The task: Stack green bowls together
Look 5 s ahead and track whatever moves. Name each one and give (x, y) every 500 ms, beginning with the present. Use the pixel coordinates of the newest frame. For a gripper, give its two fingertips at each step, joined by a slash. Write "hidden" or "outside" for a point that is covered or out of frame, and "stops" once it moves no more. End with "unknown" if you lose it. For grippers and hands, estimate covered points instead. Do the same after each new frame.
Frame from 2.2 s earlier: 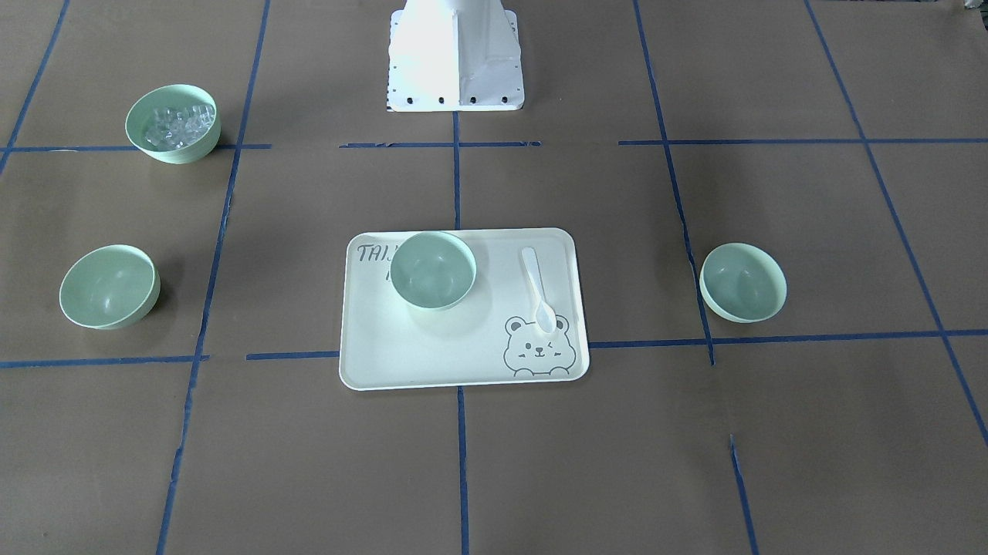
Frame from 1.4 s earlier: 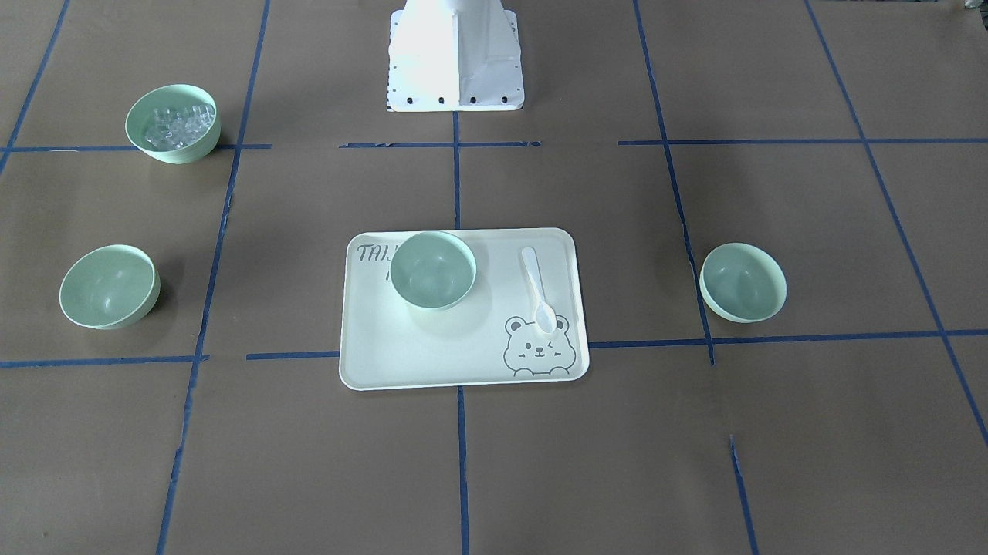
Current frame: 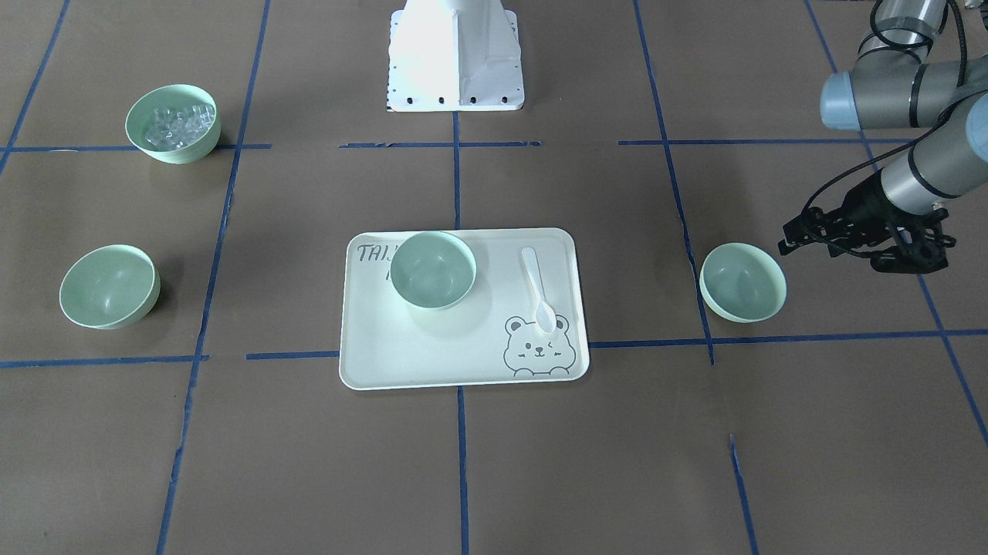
empty green bowl: (743, 284) (742, 284) (735, 283) (669, 281) (603, 279) (543, 275) (484, 269) (434, 265) stops
robot's left gripper: (828, 252)/(780, 249) (793, 273)/(751, 271) (776, 278)/(755, 278) (745, 281)/(742, 281) (618, 273)/(615, 273) (496, 255)/(494, 255) (469, 251)/(467, 251) (482, 255)/(464, 255) (523, 240)/(468, 236) (551, 237)/(493, 231) (555, 238)/(497, 232)
robot's right gripper: outside outside outside outside (10, 263)/outside (45, 263)/outside (66, 264)/(7, 276) (72, 264)/(13, 276) (88, 268)/(29, 281) (100, 294)/(42, 305) (91, 306)/(77, 308)

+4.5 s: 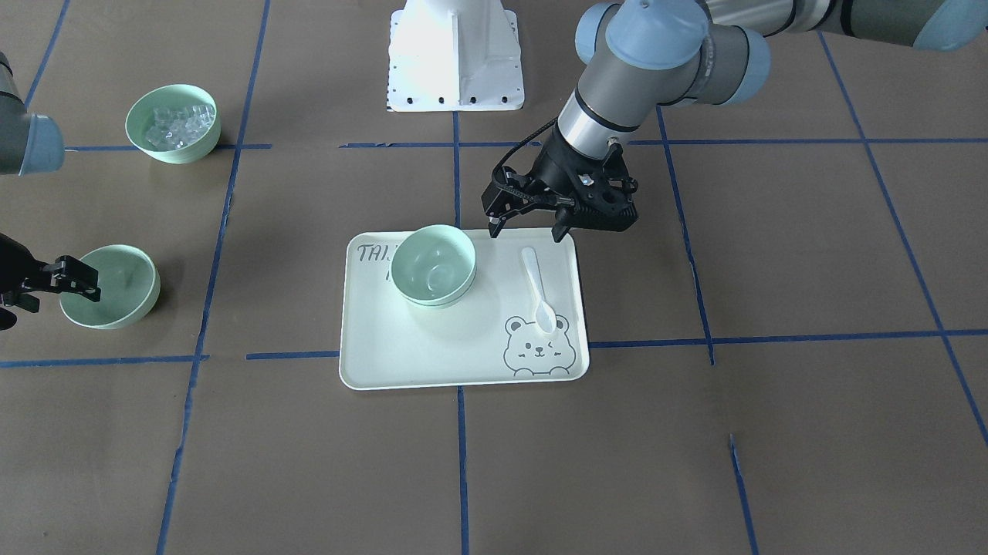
empty green bowl: (110, 287) (119, 296) (185, 286) (286, 265) (386, 244) (426, 238) (428, 245) (428, 256) stops
robot's left gripper: (551, 237)/(493, 231) (556, 238)/(498, 232) (636, 240)/(575, 231) (718, 240)/(655, 230) (725, 242)/(663, 233) (723, 242)/(661, 233) (724, 242)/(662, 233) (787, 249)/(721, 237) (981, 253)/(905, 235) outside outside
robot's right gripper: (101, 295)/(43, 305) (91, 306)/(78, 308) (135, 297)/(133, 297) (296, 271)/(294, 271) (381, 241)/(379, 241) (390, 241)/(388, 242) (401, 244)/(373, 246) (322, 261)/(269, 260) (110, 286)/(51, 292) outside outside

